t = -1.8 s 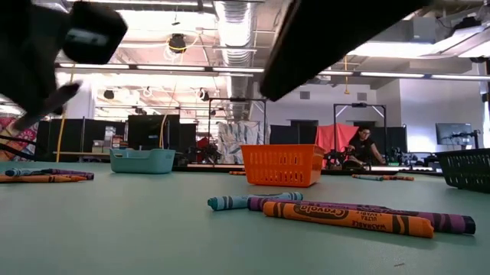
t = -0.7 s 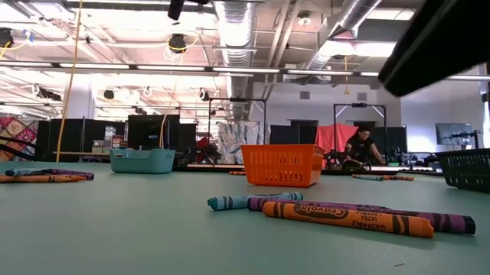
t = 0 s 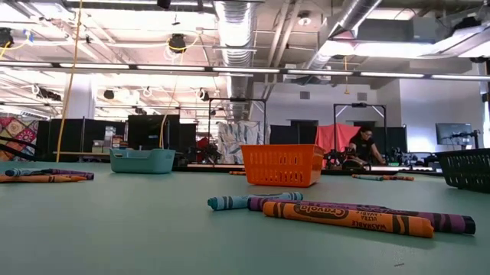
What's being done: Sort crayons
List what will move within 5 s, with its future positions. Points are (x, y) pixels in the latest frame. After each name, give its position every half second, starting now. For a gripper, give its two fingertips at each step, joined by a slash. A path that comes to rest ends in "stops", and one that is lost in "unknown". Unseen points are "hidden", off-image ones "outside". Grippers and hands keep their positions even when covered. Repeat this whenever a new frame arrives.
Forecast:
purple crayon: (164, 2) hidden hidden hidden hidden (364, 78) (409, 72) (459, 98) hidden hidden hidden
robot's left gripper: outside outside outside outside outside (203, 18)/(164, 8) outside outside outside (89, 17)/outside (138, 33)/(82, 15)
robot's right gripper: outside outside outside outside outside (310, 42)/(310, 42) (379, 55)/(379, 55) (453, 99)/(453, 99) outside outside (462, 124)/(471, 125)

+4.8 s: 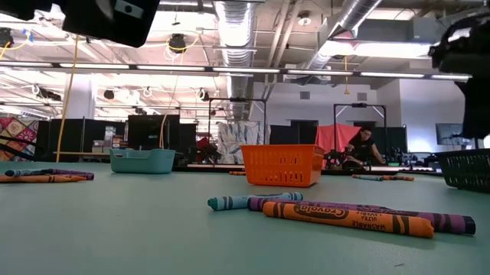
teal crayon: (255, 201) (255, 201) (255, 201) (255, 201) (255, 201) (255, 201) (251, 193) (242, 181) (233, 168) (197, 191) (187, 210)
purple crayon: (383, 217) (383, 217) (383, 217) (383, 217) (383, 217) (383, 217) (381, 216) (377, 216) (374, 215) stops
robot's left gripper: (109, 26)/(30, 1) (162, 65)/(108, 52) (209, 113)/(185, 110) (209, 119)/(190, 117) (200, 132)/(180, 132) (200, 132)/(179, 132) (196, 137)/(175, 139) (196, 138)/(174, 140) (198, 139)/(180, 146) (202, 135)/(185, 141) (190, 157)/(148, 171)
robot's right gripper: (471, 137)/(481, 136) (445, 107)/(450, 113) (431, 32)/(414, 53) (352, 106)/(337, 115) (290, 168)/(281, 164) (295, 189)/(287, 183) (293, 208)/(285, 202) (288, 203)/(288, 203) (284, 177)/(284, 177) (277, 122)/(276, 122) (279, 103)/(279, 103)

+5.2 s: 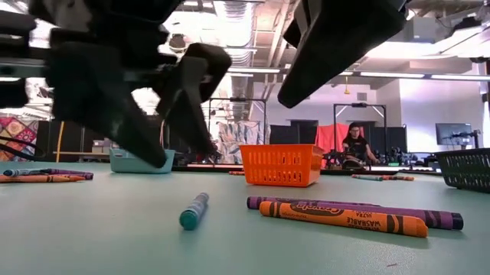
teal crayon: (195, 210) (200, 207) (195, 205) (184, 207) (170, 202) (166, 145) (159, 124) (150, 116) (147, 129) hidden hidden
robot's left gripper: (207, 151)/(167, 163) (216, 156)/(172, 163) (204, 206)/(162, 215) (175, 218)/(172, 219) (161, 217)/(161, 217) (166, 139)/(166, 139) (161, 100)/(161, 100) (142, 108)/(142, 108) (146, 122)/(146, 122) (144, 146)/(143, 146) (143, 146)/(141, 149)
robot's right gripper: (286, 102)/(286, 102) (334, 79)/(334, 79) (360, 58)/(360, 58) (357, 71)/(357, 71) (386, 63)/(386, 63) (429, 68)/(429, 68) (476, 62)/(476, 62) (470, 62)/(470, 62) (435, 54)/(435, 54) (427, 42)/(427, 42) (428, 41)/(428, 41)

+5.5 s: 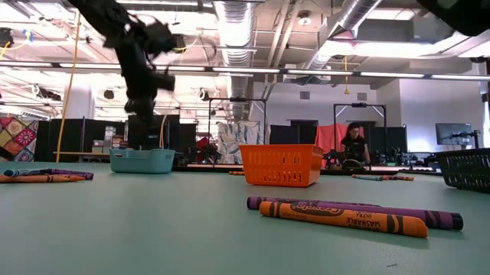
orange crayon: (344, 218) (344, 218) (344, 218) (344, 218) (316, 220) (296, 195) (282, 151) (268, 108) (303, 112) (292, 105) (287, 121)
robot's left gripper: (155, 119)/(153, 124) (168, 84)/(164, 84) (163, 60)/(149, 59) (144, 115)/(111, 123) (141, 117)/(103, 127) (142, 116)/(104, 125) (142, 116)/(104, 125) (143, 113)/(106, 122) (131, 88)/(82, 89) (116, 76)/(56, 74) (79, 181)/outside
robot's right gripper: outside (458, 64)/(419, 86) (398, 182)/(385, 180) (391, 195)/(381, 190) (386, 243)/(377, 234) (375, 237)/(375, 237) (349, 205)/(348, 205) (326, 114)/(326, 114) (340, 106)/(340, 106) (319, 94)/(319, 94) (307, 102)/(307, 102)

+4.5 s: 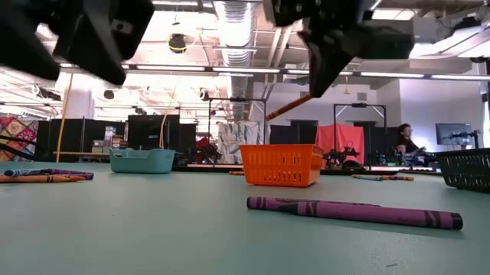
orange crayon: (292, 105) (287, 121) (287, 130) (286, 136) hidden hidden hidden hidden hidden hidden hidden
robot's left gripper: (116, 76)/(56, 74) (79, 181)/outside (55, 163)/outside (46, 156)/outside (64, 166)/outside (200, 161)/(169, 184) (259, 174)/(246, 183) (263, 173)/(254, 179) (261, 190)/(254, 196) (267, 209)/(263, 218) (258, 221)/(257, 221)
robot's right gripper: (319, 94)/(319, 94) (307, 102)/(307, 102) (302, 113)/(302, 113) (305, 123)/(298, 122) (304, 108)/(291, 102) (389, 100)/(372, 94) outside outside outside outside outside

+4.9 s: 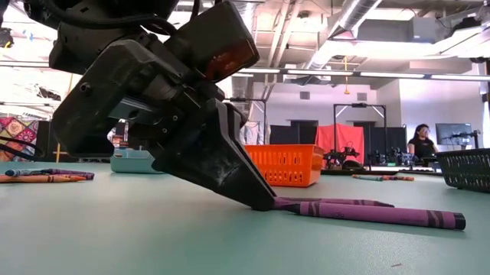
purple crayon: (323, 205) hidden hidden hidden hidden hidden (348, 207) (348, 207) (349, 207) (355, 206) (357, 203)
robot's left gripper: (259, 219)/(259, 220) (264, 212)/(264, 213) (278, 154)/(278, 154) (305, 20)/(305, 20) (278, 34)/(277, 34) (283, 150)/(274, 155) (283, 202)/(274, 210) (293, 194)/(286, 200) (292, 195)/(285, 201) (298, 212)/(291, 220) (305, 205)/(304, 206)

